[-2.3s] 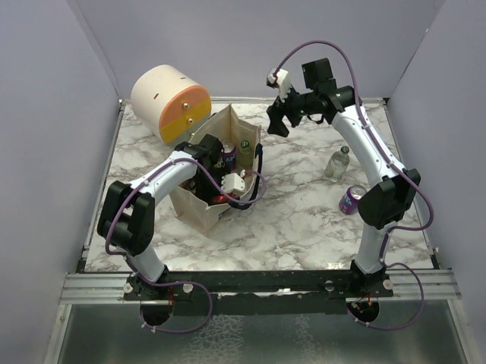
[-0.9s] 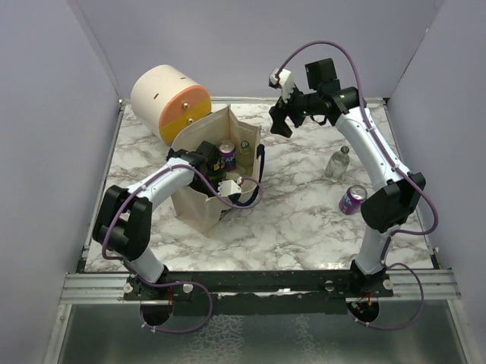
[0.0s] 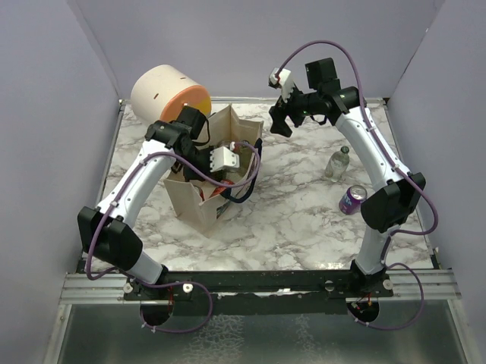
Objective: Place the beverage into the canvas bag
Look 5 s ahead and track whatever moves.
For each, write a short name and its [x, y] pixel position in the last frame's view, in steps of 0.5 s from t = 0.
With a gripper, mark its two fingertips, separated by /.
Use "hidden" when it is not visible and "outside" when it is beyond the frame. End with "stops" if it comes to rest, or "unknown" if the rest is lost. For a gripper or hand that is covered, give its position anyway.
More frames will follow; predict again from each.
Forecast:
left gripper: [213, 186]/[222, 178] [213, 184]/[222, 176] [213, 183]/[221, 175] [214, 181]/[221, 173] [214, 179]/[221, 171] [215, 178]/[221, 169] [215, 176]/[221, 167] [216, 174]/[221, 166] [216, 173]/[220, 164] stops
right gripper: [290, 136]/[272, 132] [286, 140]/[269, 136] [282, 144]/[265, 140] [278, 148]/[262, 144] [274, 152]/[259, 148] [270, 156]/[255, 152] [266, 160]/[252, 156] [262, 164]/[249, 160] [258, 168]/[246, 164] [254, 172]/[243, 168] [253, 175]/[241, 171]

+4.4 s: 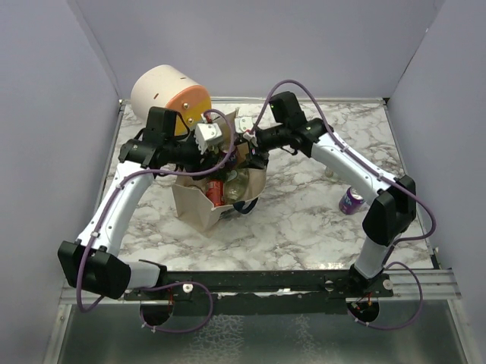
left gripper: [216, 171]/[220, 162] [213, 172]/[217, 163] [210, 173]/[215, 165] [207, 174]/[212, 166] [205, 175]/[209, 167] [202, 176]/[207, 168] [199, 177]/[204, 169] [196, 178]/[201, 171] [193, 180]/[198, 172] [190, 181]/[196, 173] [188, 183]/[194, 175]
right gripper: [254, 171]/[243, 167] [253, 175]/[242, 170] [252, 178]/[240, 174] [250, 182]/[239, 178] [249, 185]/[237, 181] [248, 188]/[236, 185] [246, 192]/[234, 189] [245, 195]/[233, 192] [244, 199]/[231, 196] [242, 202]/[230, 199] [234, 199]/[223, 194]

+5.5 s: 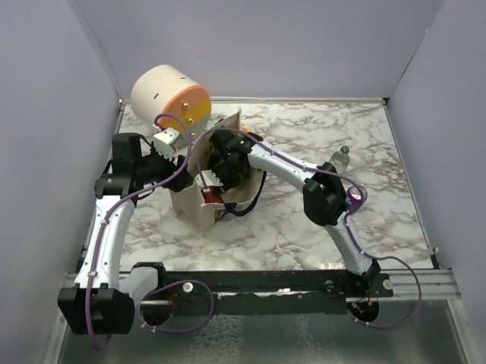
left gripper: [186, 187]/[192, 179] [186, 187]/[192, 179] [187, 187]/[193, 180] [188, 187]/[194, 180] [188, 187]/[194, 179] [189, 186]/[195, 178] [188, 182]/[195, 174] [186, 174]/[193, 167] [183, 167]/[190, 159] stops
right gripper: [232, 190]/[221, 187] [237, 178]/[226, 175] [244, 165]/[232, 163] [247, 162]/[236, 159] [251, 158]/[240, 155] [255, 155]/[244, 152] [256, 159]/[245, 156] [249, 165]/[237, 162] [241, 170]/[229, 168] [237, 175]/[226, 172] [235, 179]/[223, 176]

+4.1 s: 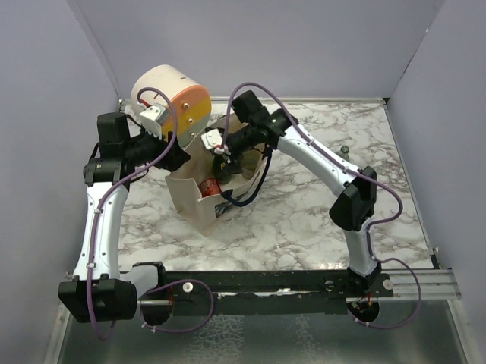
right gripper: [239, 172]/[227, 170] [237, 176]/[225, 173] [234, 180]/[223, 176] [232, 184]/[221, 180] [229, 188]/[219, 183] [226, 192]/[216, 186] [224, 196]/[214, 190] [221, 200]/[212, 193] [222, 199]/[213, 193] [227, 189]/[217, 185] [235, 169]/[223, 166]

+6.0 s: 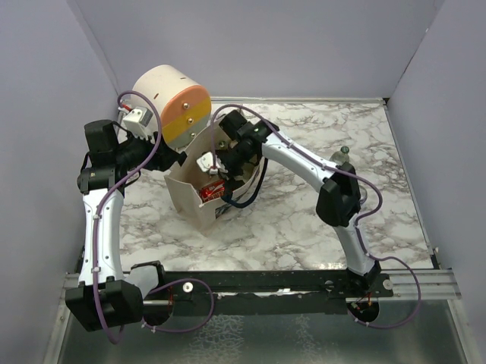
red cola can: [214, 190] [215, 194] [215, 195] [215, 196] [215, 194] [212, 183] [211, 166] [216, 147] [221, 125] [221, 113] [222, 111]
left gripper: [179, 162]/[185, 155] [179, 162]/[185, 155] [179, 162]/[185, 155] [179, 162]/[185, 155] [179, 162]/[185, 155] [179, 162]/[185, 155] [177, 159]/[182, 152] [175, 143]/[181, 135] [187, 121]/[193, 114] [207, 112]/[209, 105] [216, 113]/[214, 105]
right gripper: [236, 187]/[225, 182] [232, 195]/[223, 189] [230, 198]/[221, 191] [229, 201]/[220, 193] [226, 198]/[219, 188] [224, 189]/[218, 176] [224, 174]/[219, 159] [229, 157]/[226, 139] [229, 139]/[232, 117] [225, 130]/[232, 105] [224, 129]/[231, 102]

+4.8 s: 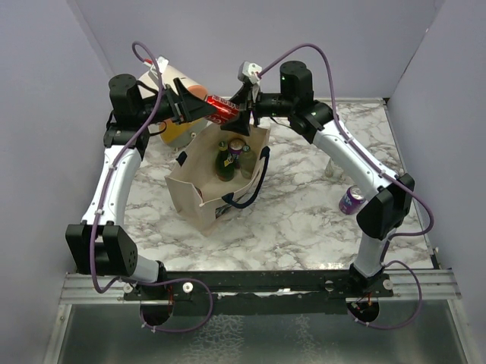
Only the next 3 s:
red cola can: [222, 110] [222, 112] [223, 114] [226, 116] [227, 119] [220, 131] [222, 150]
left gripper: [215, 113]/[213, 105] [217, 114]/[215, 106] [219, 114]/[216, 107] [220, 115]/[218, 108] [220, 116]/[220, 109] [215, 132]/[217, 124] [216, 154]/[221, 146]
right gripper: [224, 127]/[232, 102] [223, 130]/[231, 103] [224, 132]/[232, 104] [225, 133]/[233, 105] [230, 145]/[238, 111] [252, 135]/[263, 104] [257, 130]/[270, 102]

